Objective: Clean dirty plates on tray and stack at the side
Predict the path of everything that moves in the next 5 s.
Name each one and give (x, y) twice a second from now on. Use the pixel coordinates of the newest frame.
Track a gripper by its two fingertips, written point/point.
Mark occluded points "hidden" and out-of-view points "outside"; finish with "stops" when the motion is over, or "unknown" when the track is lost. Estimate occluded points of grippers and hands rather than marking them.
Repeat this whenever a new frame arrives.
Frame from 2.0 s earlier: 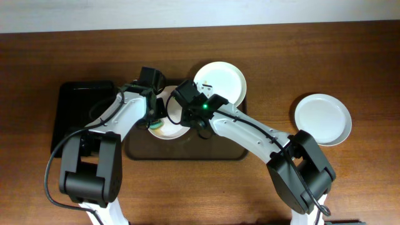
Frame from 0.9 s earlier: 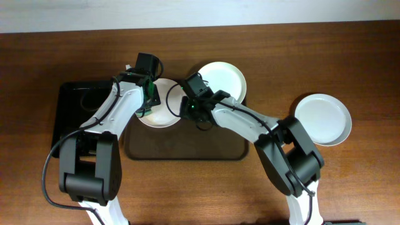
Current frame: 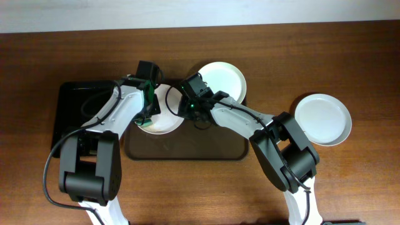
pale pink plate: (160, 109) (161, 113) (160, 110) (162, 111) (171, 111) (194, 96) (216, 71) (211, 77) (256, 84) (279, 96) (301, 108)
green and yellow sponge: (146, 119) (152, 127) (147, 121) (141, 102) (135, 89) (136, 91) stops
robot's left gripper: (142, 115)/(142, 115) (152, 123)/(152, 123) (143, 119)/(143, 119) (127, 90)/(127, 90) (132, 85)/(132, 85) stops
robot's right gripper: (185, 112)/(185, 112) (186, 112)/(186, 112) (185, 114)/(185, 114) (186, 116)/(186, 116) (198, 113)/(198, 113) (222, 94)/(222, 94) (239, 79)/(239, 79) (234, 84)/(234, 84) (290, 90)/(290, 90) (350, 119)/(350, 119) (350, 130)/(354, 135)

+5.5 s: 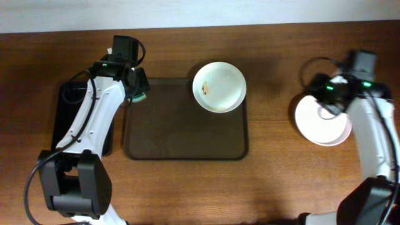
pale green plate: (219, 87) (220, 90) (217, 94) (209, 102) (202, 110) (195, 112) (189, 110) (183, 108) (179, 106) stops
green and yellow sponge: (138, 92) (138, 93) (139, 94) (140, 95) (141, 96) (141, 97) (141, 97) (141, 97) (144, 99) (159, 99) (167, 97)
robot's left gripper: (133, 88)/(133, 88) (133, 88)/(133, 88) (133, 89)/(133, 89) (133, 89)/(133, 89) (138, 93)/(138, 93) (138, 93)/(138, 93) (138, 93)/(138, 93) (138, 93)/(138, 93) (141, 94)/(141, 94) (157, 95)/(157, 95) (168, 93)/(168, 93)
robot's right gripper: (303, 88)/(319, 99) (236, 100)/(246, 108) (233, 117)/(233, 118) (215, 95)/(230, 96) (218, 103)/(230, 98) (217, 106)/(222, 104) (220, 109)/(220, 109) (204, 109)/(214, 111) (208, 101)/(212, 102) (204, 107)/(204, 107) (203, 108)/(204, 108)

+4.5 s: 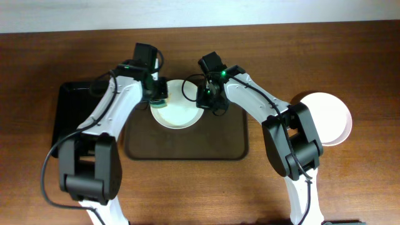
pale green plate: (177, 104) (177, 104) (177, 109) (178, 113) (177, 105) (174, 117) (176, 109) (176, 104) stops
green and yellow sponge: (159, 99) (167, 97) (166, 103) (173, 107) (171, 98) (160, 113) (169, 102) (174, 96) (173, 96) (173, 96) (170, 98)
robot's left gripper: (157, 95)/(157, 95) (168, 93)/(168, 93) (170, 102)/(170, 102) (176, 107)/(176, 107) (171, 96)/(171, 96) (164, 114)/(164, 114) (177, 105)/(177, 105) (165, 98)/(165, 98) (161, 119)/(161, 119) (180, 113)/(180, 113) (167, 92)/(167, 92)

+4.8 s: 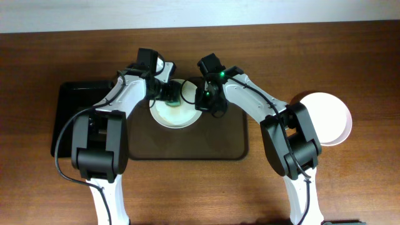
pale green plate: (176, 103) (175, 108) (174, 113) (172, 114) (172, 117) (193, 122) (216, 118) (215, 100) (214, 81) (224, 62) (225, 63)
green and yellow sponge: (173, 96) (166, 100) (159, 104) (151, 96) (144, 86) stops
robot's left gripper: (173, 94)/(173, 94) (160, 104)/(160, 104) (161, 113)/(161, 113) (152, 83)/(152, 83) (144, 87)/(144, 87) stops
robot's right gripper: (202, 110)/(202, 110) (200, 111)/(200, 111) (201, 113)/(201, 113) (199, 115)/(205, 116) (196, 122)/(196, 122) (230, 129)/(230, 128) (245, 104)/(245, 104) (241, 91)/(241, 91) (235, 83)/(235, 83) (250, 73)/(250, 73) (249, 75)/(249, 75)

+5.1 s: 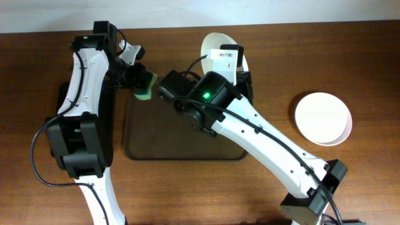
pale green plate: (225, 63) (238, 76) (289, 61) (309, 94) (321, 116) stops
green and yellow sponge: (146, 86) (146, 85) (146, 85) (152, 85) (156, 86) (147, 78) (113, 78) (93, 101) (93, 114) stops
robot's left gripper: (145, 86)/(145, 86) (145, 85)/(145, 85) (145, 85)/(145, 85) (149, 85)/(149, 85) (155, 86)/(155, 86) (153, 81)/(153, 81) (109, 66)/(109, 66) (86, 103)/(86, 103) (80, 114)/(105, 109) (60, 91)/(94, 85) (59, 88)/(93, 82)
robot's right gripper: (249, 75)/(249, 75) (267, 76)/(267, 76) (321, 74)/(321, 74) (349, 116)/(349, 116) (345, 137)/(345, 137) (334, 125)/(351, 141) (289, 84)/(316, 95) (247, 83)/(277, 86) (249, 92)/(280, 96) (271, 83)/(308, 86) (318, 111)/(364, 115)

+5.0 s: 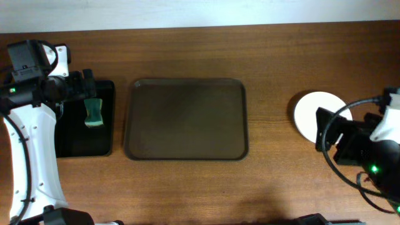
robot's left gripper: (59, 88)/(93, 82) (59, 88)/(93, 82) (59, 88)/(94, 82) (59, 88)/(94, 83) (59, 88)/(94, 83) (59, 89)/(94, 83) (50, 93)/(92, 89) (83, 134)/(120, 132) (95, 143)/(129, 142) stops
robot's right gripper: (318, 111)/(364, 115) (329, 99)/(377, 107) (297, 118)/(338, 112) (282, 132)/(318, 124) (276, 138)/(308, 133) stops

